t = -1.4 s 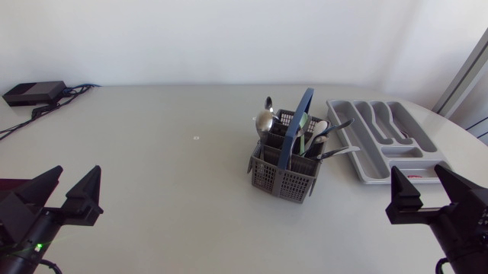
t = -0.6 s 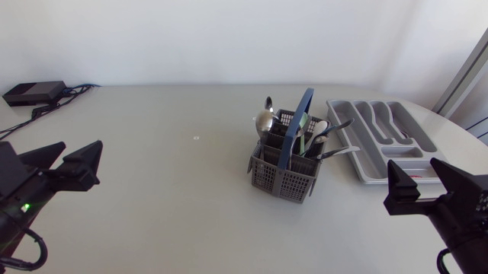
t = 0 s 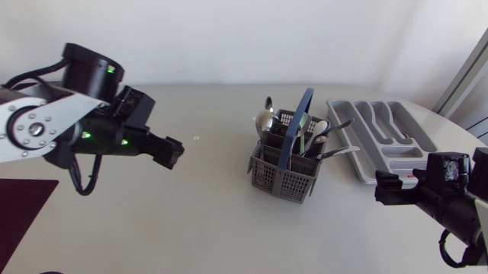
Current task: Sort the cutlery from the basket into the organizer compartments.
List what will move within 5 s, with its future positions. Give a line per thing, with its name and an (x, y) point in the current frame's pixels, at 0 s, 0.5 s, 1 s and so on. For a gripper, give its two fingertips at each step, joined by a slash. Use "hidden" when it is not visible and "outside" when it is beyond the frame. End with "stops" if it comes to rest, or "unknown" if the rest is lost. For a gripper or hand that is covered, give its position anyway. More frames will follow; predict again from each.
gray cutlery basket with blue handle: (287, 154) (287, 154) (287, 154) (287, 154) (271, 160) (244, 170) (237, 171) (231, 172) (228, 172) (230, 171) (230, 166)
shiny table knife: (326, 156) (326, 156) (326, 156) (326, 156) (304, 163) (269, 174) (262, 177) (256, 180) (237, 187) (210, 193) (200, 177)
matte steel table knife: (326, 135) (326, 135) (326, 135) (326, 135) (307, 140) (275, 150) (270, 152) (264, 155) (258, 161) (251, 173) (244, 175)
blue-handled utensil: (309, 150) (309, 150) (309, 150) (309, 150) (291, 155) (261, 164) (257, 166) (253, 168) (249, 172) (249, 177) (252, 175)
robot's left gripper: (156, 143)/(185, 158) (228, 145)/(252, 165) (273, 148)/(295, 171) (283, 161)/(296, 174) (274, 163)/(278, 168) (215, 185)/(220, 194) (182, 182)/(194, 211) (183, 210)/(186, 218) (190, 202)/(190, 202) (185, 178)/(185, 178) (195, 148)/(195, 148)
robot's right gripper: (374, 173)/(413, 173) (364, 196)/(398, 189) (353, 193)/(382, 181) (348, 196)/(376, 182) (347, 195)/(375, 181) (334, 198)/(361, 180) (306, 164)/(328, 152) (289, 138)/(294, 137) (270, 139)/(272, 139) (275, 162)/(276, 162) (274, 176)/(275, 176)

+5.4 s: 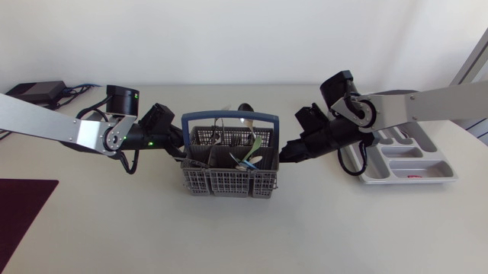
shiny table knife: (201, 164) (204, 163) (206, 163) (206, 163) (206, 163) (204, 161) (204, 160) (204, 159) (204, 159) (205, 158) (208, 147)
robot's left gripper: (198, 142)/(198, 142) (195, 143)/(198, 147) (159, 140)/(171, 160) (178, 165)/(186, 197) (196, 188)/(200, 220) (195, 181)/(201, 211) (191, 174)/(198, 206) (201, 155)/(210, 187) (210, 154)/(216, 174) (212, 165)/(213, 169) (218, 162)/(218, 162)
robot's right gripper: (274, 162)/(275, 162) (283, 158)/(285, 157) (291, 162)/(310, 151) (291, 178)/(312, 160) (288, 191)/(309, 170) (288, 200)/(308, 178) (289, 205)/(309, 181) (286, 208)/(306, 184) (283, 209)/(302, 186) stops

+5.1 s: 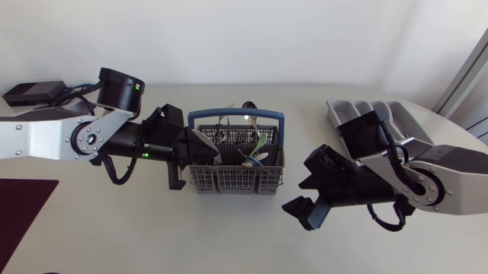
shiny table knife: (208, 145) (201, 118) (207, 113) (229, 126) (247, 137) (256, 140) (264, 142) (318, 131) (390, 114) (424, 108) (425, 112)
robot's left gripper: (219, 160)/(219, 160) (209, 132)/(209, 132) (202, 118)/(202, 118) (240, 150)/(240, 150) (259, 158)/(259, 159) (262, 152)/(262, 152) (261, 140)/(261, 140) (200, 54)/(217, 77) (194, 106)/(213, 140) (202, 135)/(218, 174) (207, 144)/(222, 186)
robot's right gripper: (282, 211)/(300, 188) (281, 208)/(300, 184) (280, 183)/(301, 152) (261, 191)/(281, 156) (248, 198)/(261, 169) (247, 186)/(250, 179) (251, 192)/(251, 190) (300, 171)/(301, 170) (379, 147)/(380, 147) (418, 132)/(419, 132) (419, 134)/(420, 134)

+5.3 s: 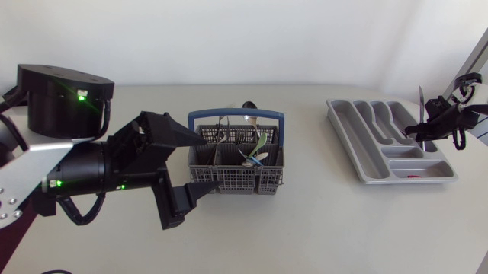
shiny table knife: (422, 118) (413, 125) (406, 131) hidden (403, 131) stops
matte steel table knife: (248, 159) (248, 159) (248, 159) (248, 159) (248, 159) hidden hidden hidden hidden (254, 139) (255, 125)
robot's left gripper: (208, 148)/(222, 192) (204, 155)/(218, 199) (218, 161)/(230, 203) (233, 159)/(244, 199) (250, 158)/(259, 195) (256, 162)/(261, 189) (253, 167)/(259, 189) (261, 166)/(266, 178) (262, 164)/(266, 173) (263, 154)/(263, 154) (264, 128)/(264, 128)
robot's right gripper: (416, 141)/(417, 141) (410, 141)/(423, 140) (392, 135)/(417, 130) (336, 170)/(359, 149) (326, 188)/(347, 165) (326, 191)/(346, 168) (326, 192)/(347, 170) (327, 192)/(348, 169) (327, 194)/(347, 171) (324, 197)/(344, 172) (315, 194)/(335, 168)

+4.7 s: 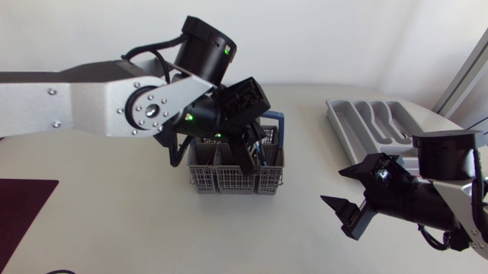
matte steel table knife: (254, 139) (256, 115) (260, 109) (262, 108) (270, 114) (291, 118) (312, 122) (362, 117) (423, 107) (425, 108) (415, 115)
blue-handled utensil: (261, 155) (258, 157) (257, 161) stops
robot's left gripper: (264, 141)/(264, 141) (265, 123)/(265, 123) (271, 118)/(271, 118) (274, 116)/(274, 116) (269, 130)/(269, 130) (269, 124)/(271, 126) (231, 54)/(253, 70) (217, 97)/(239, 130) (230, 137)/(243, 180) (235, 146)/(246, 190) (234, 151)/(245, 195)
robot's right gripper: (320, 200)/(340, 174) (308, 187)/(328, 160) (283, 162)/(304, 132) (259, 163)/(277, 134) (254, 153)/(259, 145) (251, 154)/(251, 153) (277, 157)/(278, 157) (363, 141)/(364, 141) (418, 119)/(419, 119) (421, 119)/(422, 119) (412, 127)/(413, 127)

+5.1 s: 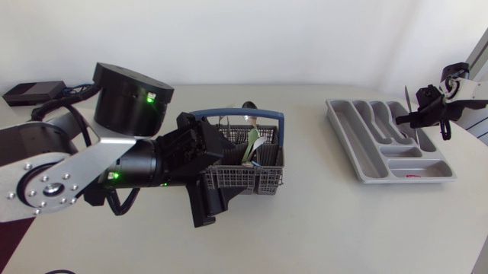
matte steel table knife: (413, 116) (404, 125) hidden hidden hidden hidden hidden (401, 128) (401, 128) (401, 128) hidden
blue-handled utensil: (255, 164) (255, 164) (255, 164) (255, 164) hidden (255, 158) (257, 141) (256, 119) (269, 141) (282, 163) (287, 168)
robot's left gripper: (234, 153)/(245, 197) (236, 152)/(246, 195) (244, 163)/(253, 199) (254, 161)/(262, 184) (257, 162)/(260, 170) (258, 161)/(258, 162) (259, 141)/(259, 141) (247, 102)/(247, 102) (262, 141)/(262, 142) (276, 157)/(276, 157) (276, 145)/(276, 145)
robot's right gripper: (411, 128)/(411, 128) (402, 130)/(421, 128) (381, 139)/(403, 135) (365, 149)/(388, 141) (356, 158)/(380, 149) (350, 165)/(373, 155) (330, 168)/(353, 151) (300, 183)/(321, 155) (280, 186)/(300, 151) (277, 176)/(288, 158) (281, 183)/(282, 181)

